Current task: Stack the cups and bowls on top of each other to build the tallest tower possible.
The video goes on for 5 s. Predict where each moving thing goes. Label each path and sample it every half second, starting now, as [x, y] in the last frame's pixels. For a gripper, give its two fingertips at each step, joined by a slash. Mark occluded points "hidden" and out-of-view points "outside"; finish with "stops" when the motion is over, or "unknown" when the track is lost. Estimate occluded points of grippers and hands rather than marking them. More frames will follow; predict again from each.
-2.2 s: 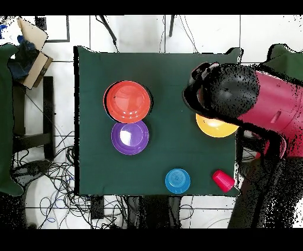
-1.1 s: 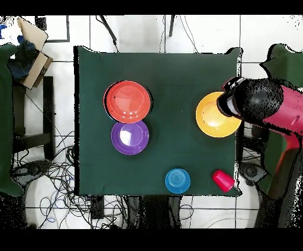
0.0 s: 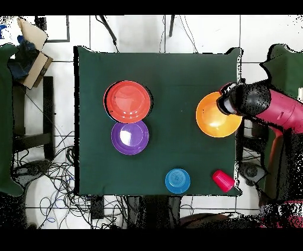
gripper: [229, 91]/[235, 100] [224, 85]/[230, 93] [223, 84]/[229, 93] [226, 82]/[232, 90] [223, 81]/[229, 90] [201, 78]/[207, 86] [190, 77]/[197, 84] [190, 85]/[197, 91] [194, 95]/[201, 101] [196, 103]/[203, 109] [196, 108]/[203, 114]

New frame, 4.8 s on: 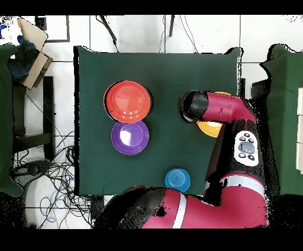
yellow bowl: [219, 115] [219, 115] [218, 114] [216, 114] [215, 114] [224, 117] [233, 134] [230, 130] [218, 125] [201, 130] [195, 128]
gripper: [196, 106]/[203, 113] [194, 107]/[200, 113] [192, 110]/[199, 115] [193, 119]/[200, 123] [196, 125]/[204, 129] [205, 128]/[212, 132] [212, 124]/[212, 124] [213, 119]/[213, 119] [207, 108]/[207, 108] [196, 108]/[196, 108] [182, 112]/[182, 112]

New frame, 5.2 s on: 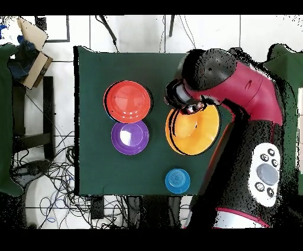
yellow bowl: [193, 128] [190, 110] [182, 94] [173, 89] [165, 89] [154, 94] [158, 96] [167, 94] [178, 85] [182, 78] [180, 83]
red bowl: [128, 102] [128, 102] [128, 102] [127, 102] [121, 108] [103, 130] [77, 158] hidden hidden hidden hidden
light blue bowl: hidden hidden hidden hidden hidden hidden [90, 122] [88, 112] stops
small dark blue cup: hidden hidden hidden hidden hidden hidden [100, 99] [107, 84] [112, 81] stops
orange cup: hidden hidden hidden hidden hidden hidden [115, 104] [120, 95] [125, 90] [124, 91] [123, 92]
gripper: [180, 106]/[180, 106] [181, 83]/[181, 83] [169, 70]/[169, 70] [157, 68]/[157, 68] [152, 69]/[152, 69] [147, 69]/[147, 69] [156, 71]/[156, 71] [168, 70]/[168, 70] [180, 61]/[183, 69] [187, 52]/[191, 64] [214, 41]/[217, 55]

